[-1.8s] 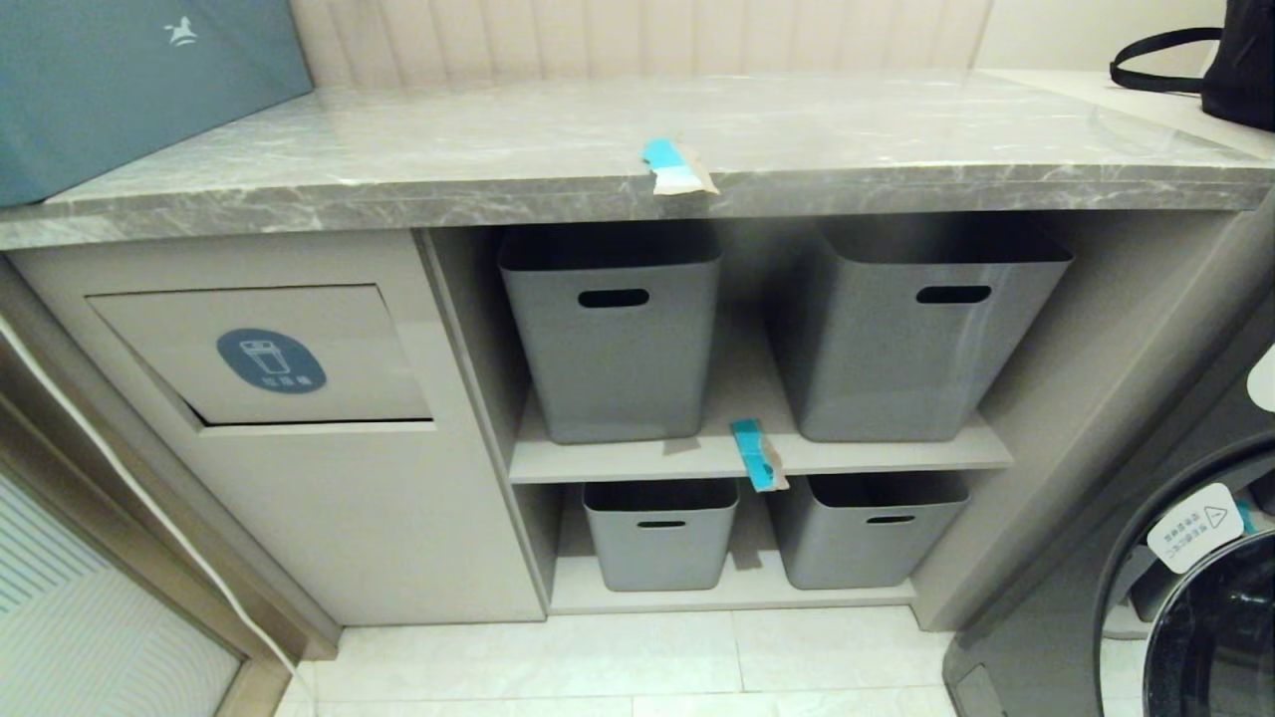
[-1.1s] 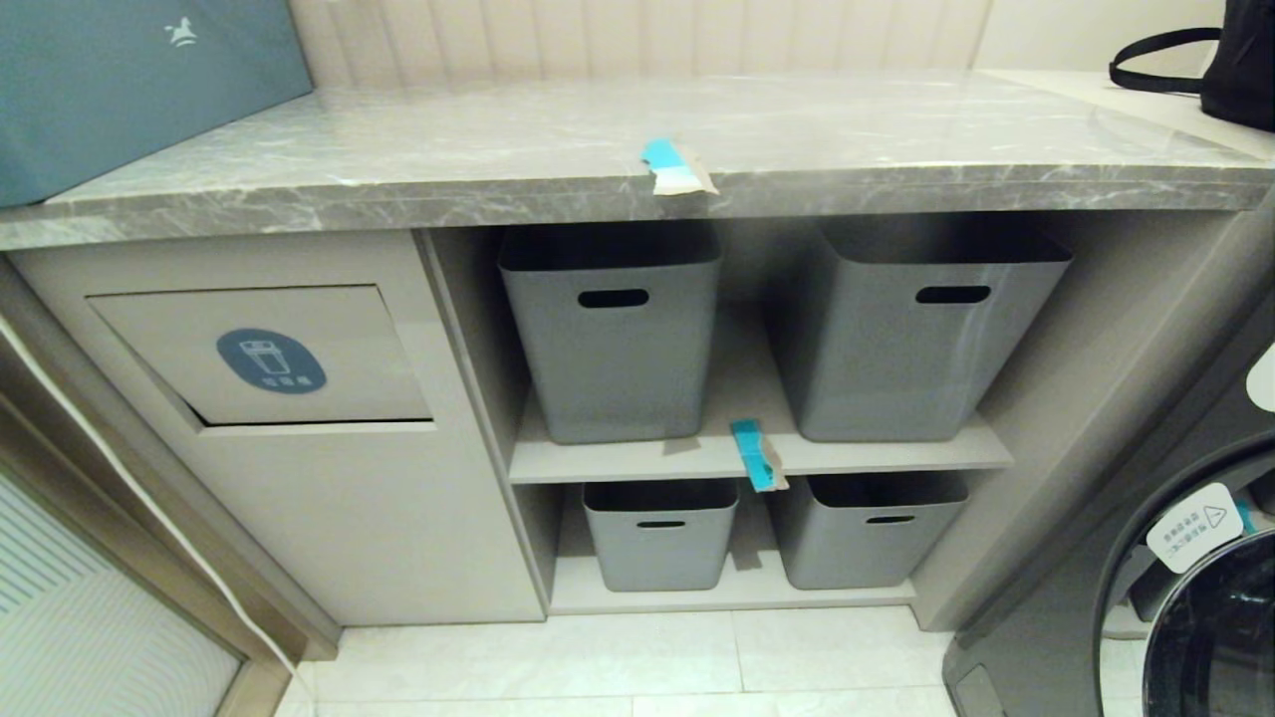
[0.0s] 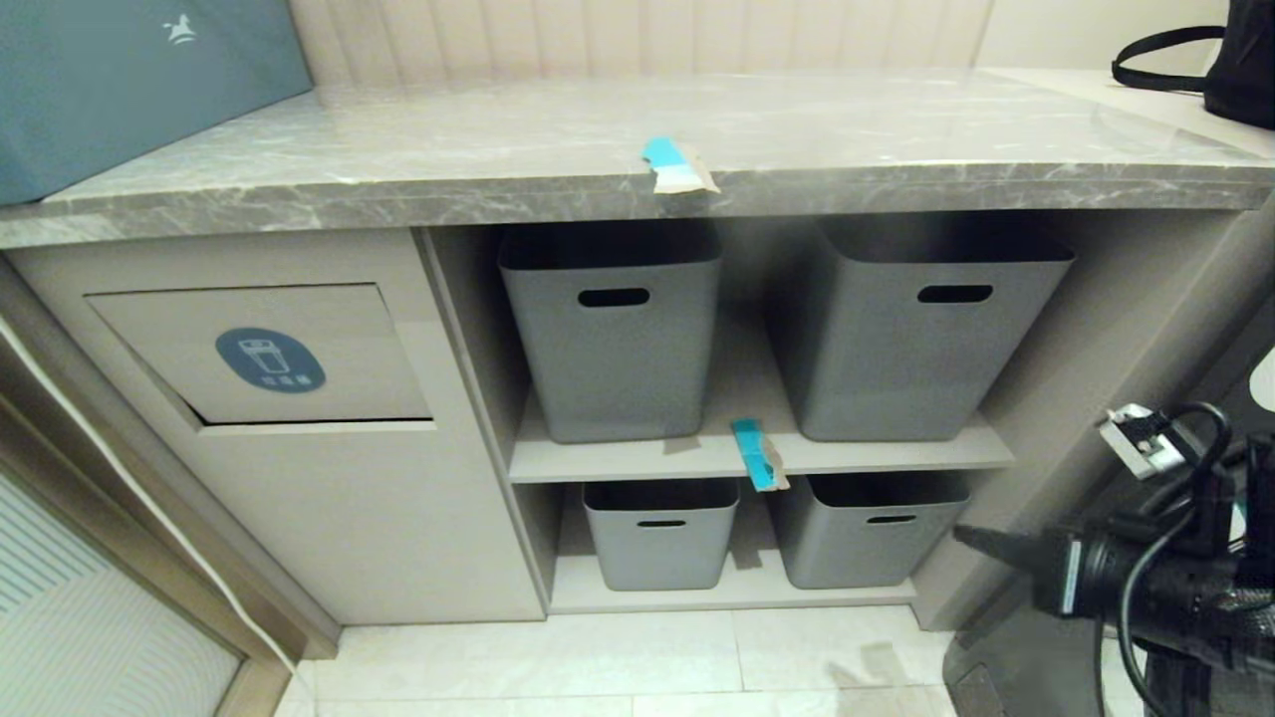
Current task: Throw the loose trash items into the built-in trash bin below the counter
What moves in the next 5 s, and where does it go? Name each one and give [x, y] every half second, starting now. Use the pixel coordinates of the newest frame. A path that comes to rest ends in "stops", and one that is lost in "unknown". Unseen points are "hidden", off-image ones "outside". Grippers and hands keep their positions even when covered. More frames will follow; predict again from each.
robot's right gripper: [995, 543] [905, 512] [846, 503] [826, 503] [821, 505] [814, 489] [802, 476] [791, 475] [788, 471] stops

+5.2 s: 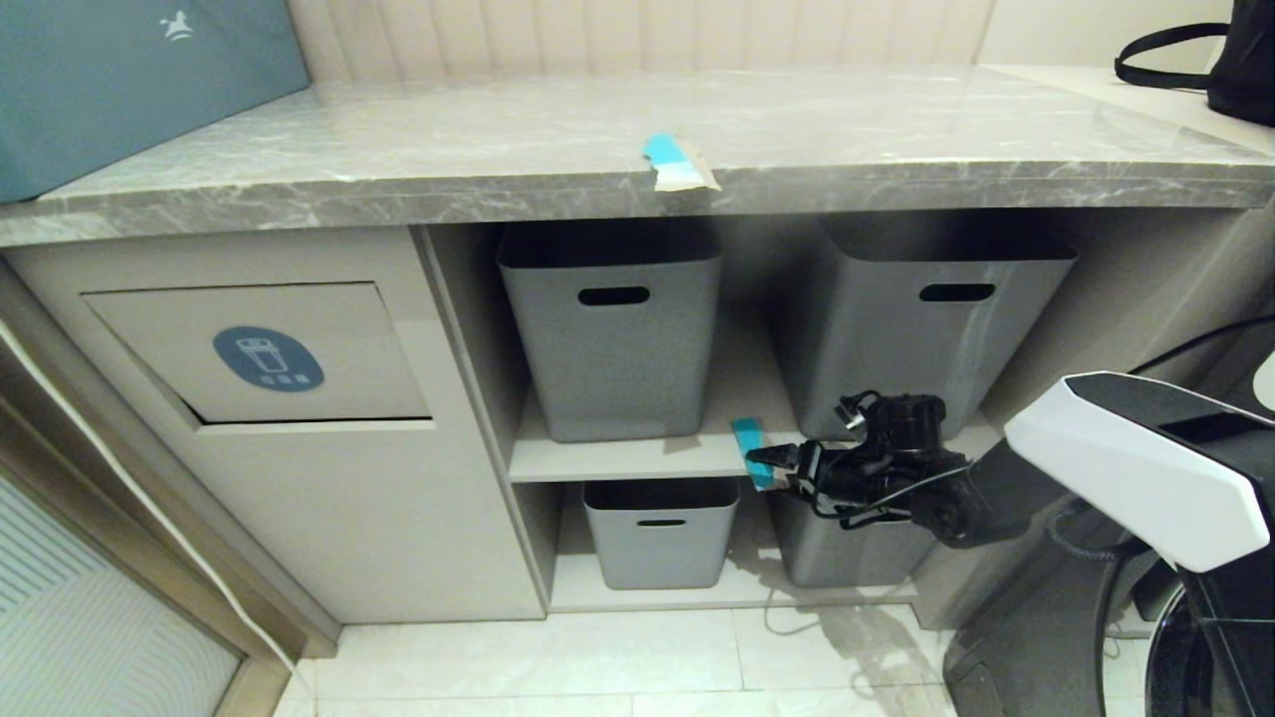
wide blue cardboard scrap: [759, 456] [759, 456] [759, 456] [759, 456] [757, 454] [753, 450] [758, 452] [772, 472] [748, 510] [723, 544] [686, 505]
robot's right gripper: [781, 472] [779, 468] [778, 464] [777, 462] [776, 460] [776, 462] [786, 449] [831, 502] [803, 590] [797, 591] [760, 549]

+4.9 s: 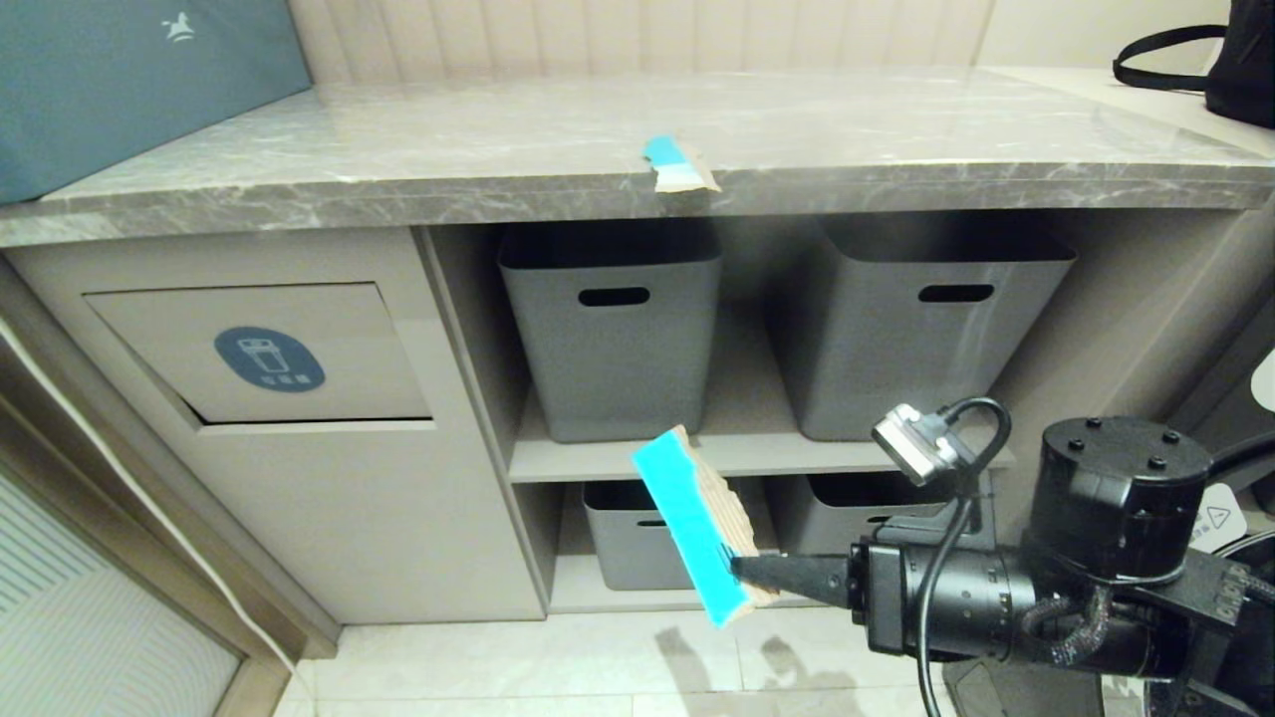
wide blue cardboard scrap: [703, 526] [641, 453] [608, 444] [587, 460] [566, 476] [564, 493] [548, 497] [459, 485] [351, 519] [305, 528] [281, 526]
robot's left gripper: outside [267, 495] [510, 445] [528, 449] [547, 410] [553, 420] [541, 415] [442, 421] [321, 454] [279, 461] [252, 460]
robot's right gripper: [775, 572] [715, 492] [682, 480] [666, 489] [644, 512] [643, 519] [692, 586] [943, 552] outside outside outside

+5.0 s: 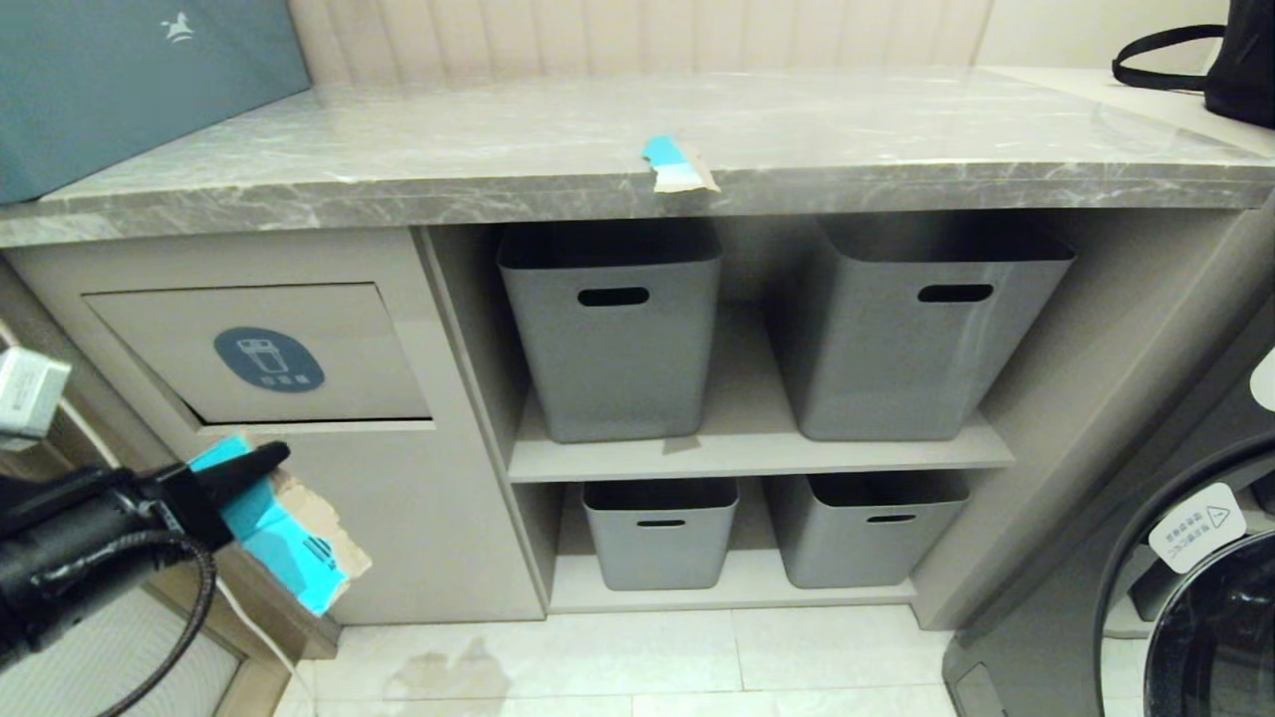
wide blue cardboard scrap: [281, 526] [268, 551] [260, 556] [254, 556] [269, 523] [289, 482] [300, 437] [322, 404] [338, 397] hidden hidden
beige trash bin flap with blue logo: [267, 356] [267, 356] [267, 356] [267, 356] [267, 356] [267, 356] [271, 349] [278, 333] [281, 327] [278, 333] [274, 343]
robot's left gripper: [252, 460] [236, 493] [236, 505] [233, 503] [205, 414] [267, 434] [291, 403] [307, 357] [323, 361] [319, 367] [291, 393]

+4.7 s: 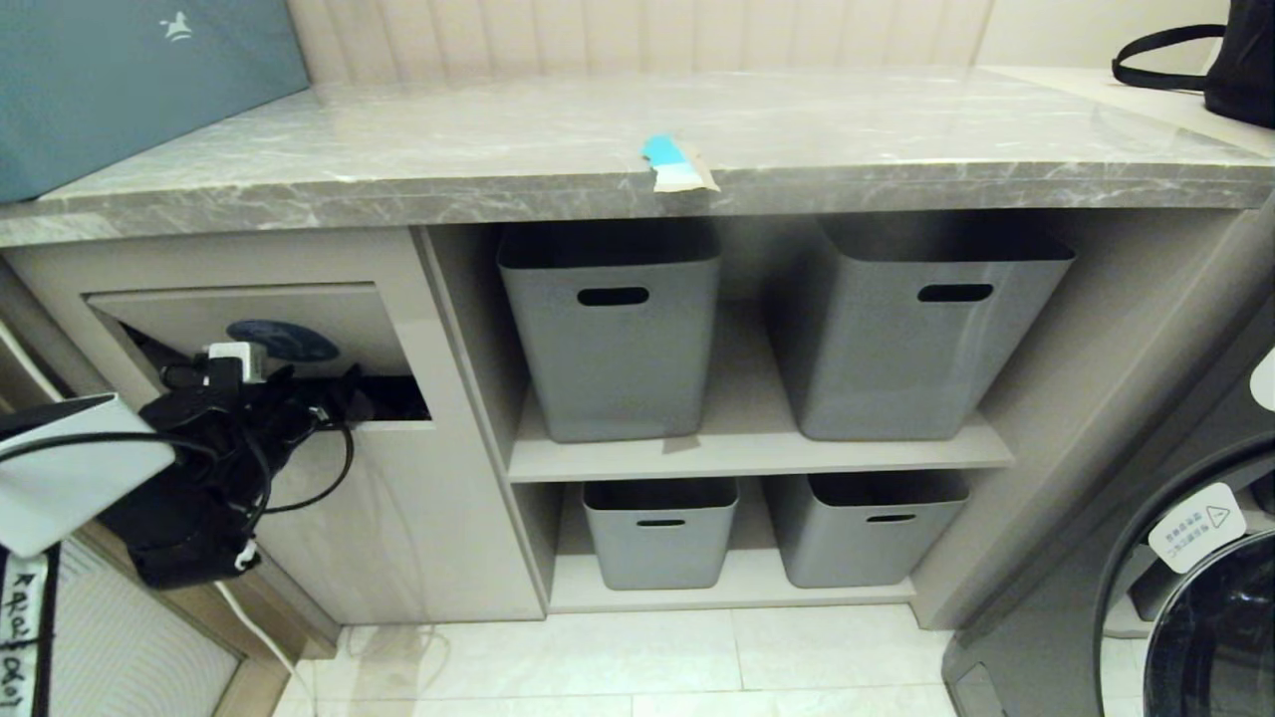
narrow blue and white cardboard scrap: [677, 167] [677, 167] [677, 167] [677, 167] [677, 167] [677, 167] [677, 167] [677, 167] [677, 167] [625, 234] [537, 345]
robot's left gripper: [317, 375] [268, 426] [265, 448] [394, 360] [522, 84] [688, 154] [665, 171] [668, 167] [674, 164] [674, 162] [652, 217]

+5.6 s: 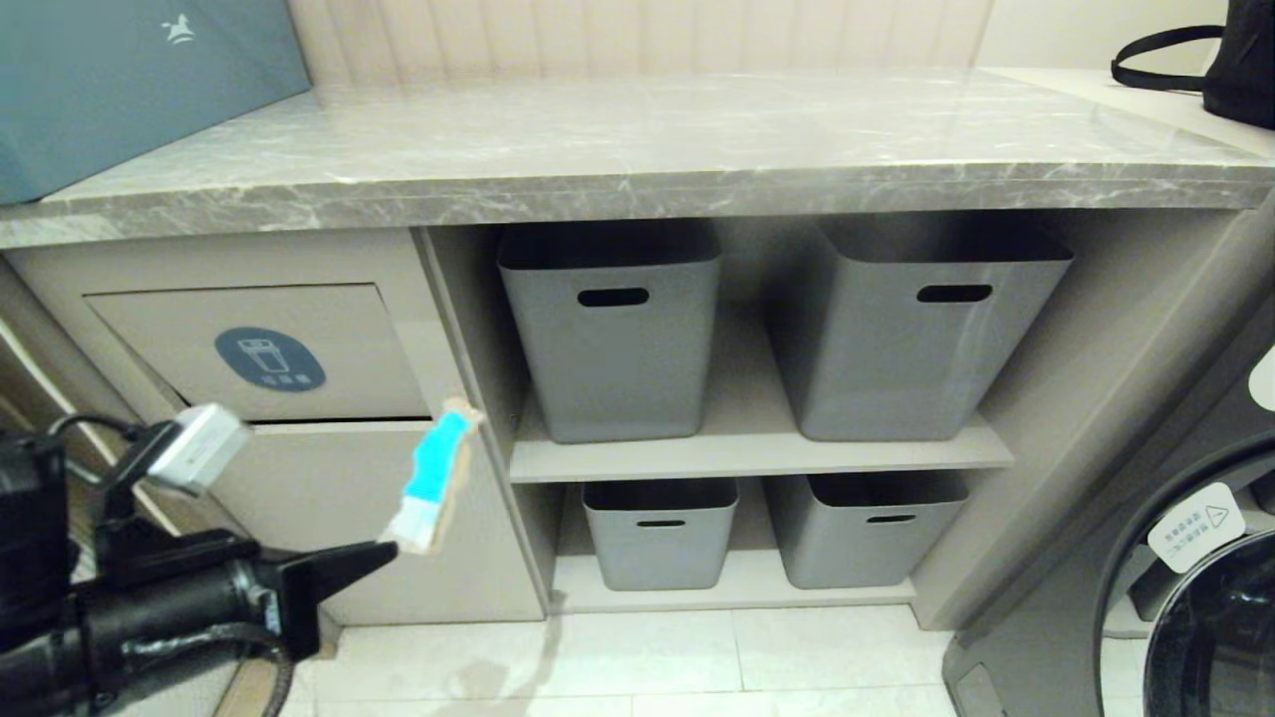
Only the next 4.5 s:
narrow blue and white cardboard scrap: [432, 478] [270, 473] [268, 430] [288, 388] [313, 366] [319, 368] hidden hidden hidden hidden
robot's left gripper: [366, 555] [202, 559] [256, 443] [319, 404] [361, 389] [369, 385] [369, 376] [369, 384] [351, 394] [263, 443]

